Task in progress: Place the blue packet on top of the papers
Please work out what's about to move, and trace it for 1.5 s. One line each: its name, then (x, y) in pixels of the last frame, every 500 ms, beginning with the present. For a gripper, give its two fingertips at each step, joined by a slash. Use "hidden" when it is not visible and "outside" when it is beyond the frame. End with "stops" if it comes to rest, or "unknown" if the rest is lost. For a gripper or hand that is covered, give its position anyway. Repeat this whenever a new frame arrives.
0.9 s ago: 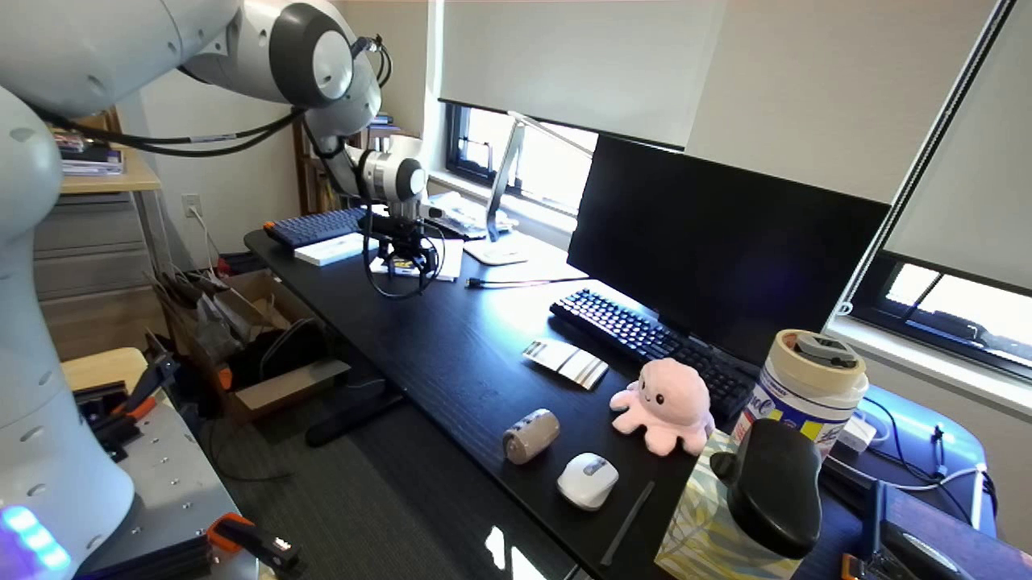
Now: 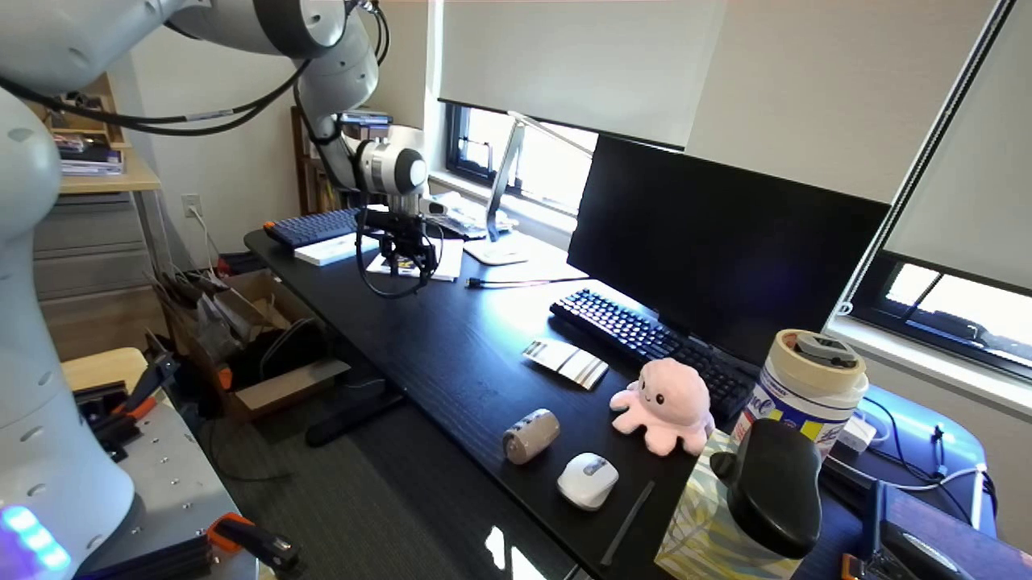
gripper: (423, 285)/(397, 276) (436, 266)/(410, 256) (444, 258)/(417, 249) (442, 254)/(416, 246)

